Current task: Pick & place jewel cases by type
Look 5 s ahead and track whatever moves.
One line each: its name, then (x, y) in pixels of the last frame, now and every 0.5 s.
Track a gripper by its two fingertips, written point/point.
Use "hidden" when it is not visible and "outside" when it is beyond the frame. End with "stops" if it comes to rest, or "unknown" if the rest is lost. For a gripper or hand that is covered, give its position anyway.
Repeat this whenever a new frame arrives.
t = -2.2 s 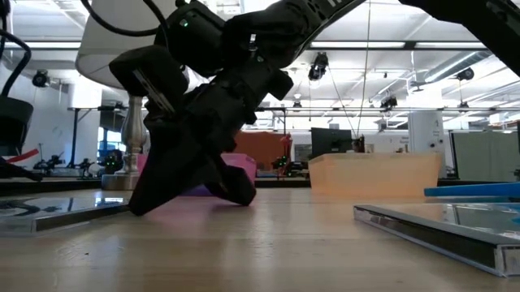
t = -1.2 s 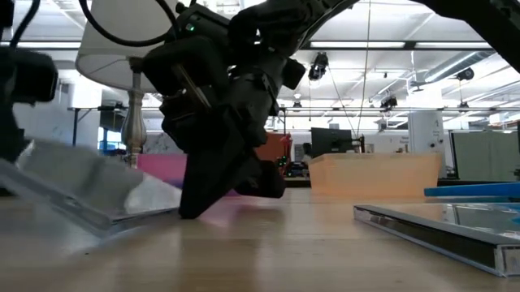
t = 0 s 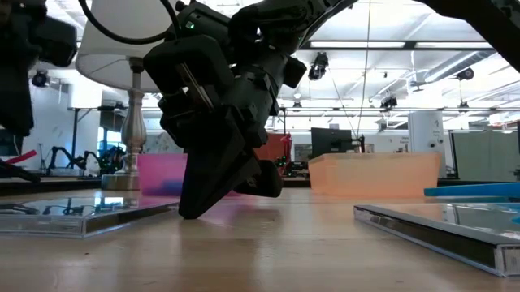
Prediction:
clear jewel case: (69, 213) (69, 213) (72, 213) (82, 213) (95, 202) (109, 171) (124, 137) (138, 127) (153, 123) (155, 114) (139, 115)
robot's left gripper: (12, 134)/(16, 127) outside outside outside (23, 195)/(15, 196) (94, 76)/(88, 71) (111, 137)/(108, 133) (117, 118)/(120, 97) (119, 101)/(132, 80) (120, 83)/(140, 54) (129, 83)/(150, 51)
robot's right gripper: (193, 239)/(193, 239) (193, 239)/(193, 239) (194, 238)/(194, 238) (194, 238)/(194, 238) (204, 241)/(204, 241) (236, 248)/(236, 248) (235, 248)/(235, 248) (233, 248)/(233, 248) (225, 247)/(225, 247) (213, 244)/(213, 244) (207, 243)/(207, 243)

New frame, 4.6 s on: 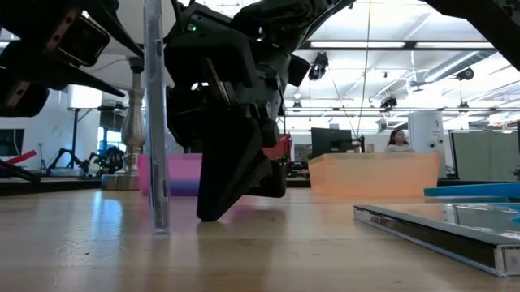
clear jewel case: (156, 112) (135, 115) (113, 123) (91, 133) (76, 146) (84, 133) (191, 91) (286, 86) (350, 115) (372, 147) (373, 167)
robot's left gripper: (122, 84)/(143, 52) (129, 83)/(150, 51) (103, 95)/(129, 62) (82, 98)/(97, 83) (50, 99)/(54, 95) (65, 94)/(68, 90) (194, 33)/(196, 30) (255, 66)/(255, 64) (320, 98)/(321, 96) (350, 122)/(351, 120) (337, 141)/(343, 134)
robot's right gripper: (211, 244)/(212, 244) (207, 243)/(207, 243) (202, 240)/(202, 240) (204, 242)/(204, 242) (222, 228)/(222, 228) (286, 120)/(286, 120) (345, 59)/(345, 59) (356, 13)/(356, 13) (355, 14)/(355, 14) (355, 16)/(355, 16) (355, 21)/(355, 21)

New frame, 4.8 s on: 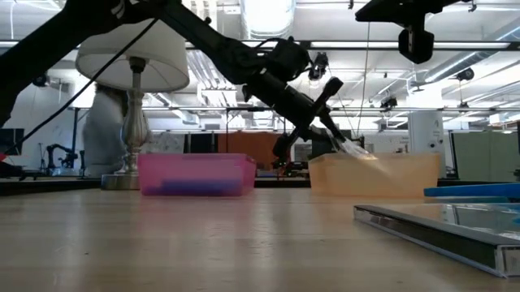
clear jewel case: (372, 165) (373, 172) (374, 179) (375, 186) stops
clear jewel case: (461, 227) (461, 227) (461, 227) (461, 227) (427, 226) (392, 224) (226, 213) (207, 211) (211, 211) (227, 213) (248, 215)
robot's left gripper: (341, 135)/(343, 133) (323, 143)/(333, 134) (318, 92)/(329, 83) (306, 79)/(320, 68) (294, 36)/(309, 21) (227, 29)/(240, 16) (194, 92)/(209, 68) (103, 183)/(119, 164) (138, 211)/(156, 194) (139, 248)/(161, 233) (189, 196)/(207, 174)
robot's right gripper: (355, 19)/(355, 19) (354, 25)/(354, 25) (366, 56)/(366, 56) (461, 117)/(461, 117) outside outside (390, 206)/(390, 206) (328, 199)/(328, 199) (323, 202)/(323, 202) (314, 200)/(314, 200) (332, 213)/(332, 213)

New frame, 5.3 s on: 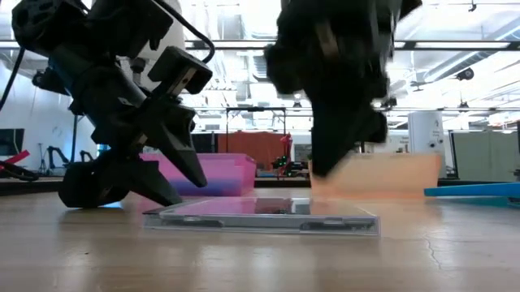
clear jewel case: (262, 216) (263, 215) (265, 212) (266, 210) (279, 169) (273, 157) (263, 170) (295, 137) (328, 105) (353, 115) (369, 149)
robot's left gripper: (183, 204)/(201, 182) (166, 222)/(184, 202) (179, 216)/(198, 195) (189, 174)/(206, 145) (221, 95)/(232, 57) (215, 126)/(228, 90) (209, 137)/(212, 131) (216, 141)/(218, 137) (302, 53)/(303, 50) (322, 88)/(323, 86) (346, 127)/(347, 125)
robot's right gripper: (319, 175)/(319, 175) (373, 221)/(373, 221) (366, 240)/(366, 240) (382, 249)/(382, 249) (384, 253)/(384, 253) (371, 250)/(371, 250) (370, 248)/(370, 248) (426, 173)/(426, 173) outside outside outside

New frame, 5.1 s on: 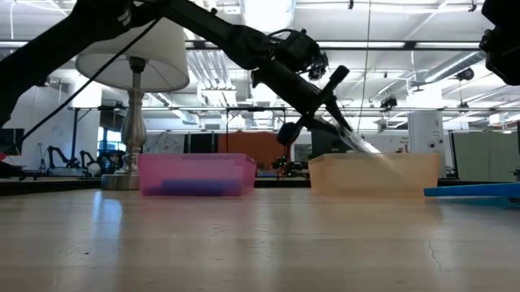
clear jewel case: (372, 156) (375, 178) stops
blue plastic case: (492, 191) (492, 191) (492, 191) (491, 193) (480, 197) (415, 199) (400, 199) (400, 199) (400, 199) (400, 199) (390, 200)
clear jewel case with dark spine: (518, 201) (518, 201) (518, 201) (518, 202) (516, 208) (487, 223) (479, 225) stops
robot's left gripper: (345, 127)/(348, 123) (321, 123)/(334, 111) (313, 39)/(326, 23) (310, 21)/(325, 0) (301, 3)/outside outside (170, 4)/outside (154, 89)/(170, 55) (208, 116)/(234, 84) (236, 176)/(268, 148) (275, 212)/(311, 185)
robot's right gripper: outside outside (509, 172)/(509, 172) outside (498, 209)/(498, 209) (325, 166)/(325, 166) (385, 152)/(386, 152) (500, 152)/(517, 155) (502, 169)/outside (494, 192)/outside (456, 197)/(488, 228)

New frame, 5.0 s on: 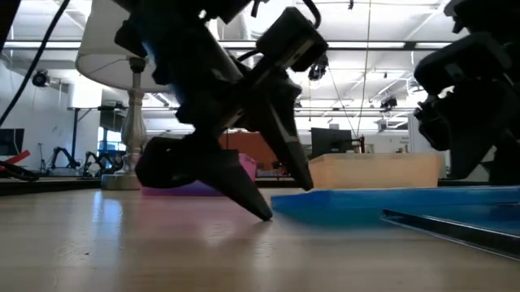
blue plastic case: (390, 200) (364, 167) (346, 147) (280, 91) (229, 120) (223, 133) (223, 135) (216, 111) (224, 133) (204, 170) (200, 177)
pink plastic bin: (197, 174) (197, 174) (197, 174) (197, 174) (197, 174) (201, 174) (205, 174) (214, 174) stops
robot's left gripper: (275, 212)/(311, 185) (287, 207)/(321, 181) (227, 151)/(255, 133) (163, 17)/outside outside outside outside outside outside outside outside
robot's right gripper: (456, 197)/(488, 228) (377, 136)/(396, 168) (374, 142)/(376, 146) (276, 77)/(276, 77) (241, 113)/(241, 113) (237, 109)/(237, 109) (243, 120)/(243, 120) (244, 98)/(244, 98) (242, 112)/(243, 116) (263, 139)/(269, 142) (291, 97)/(298, 101)

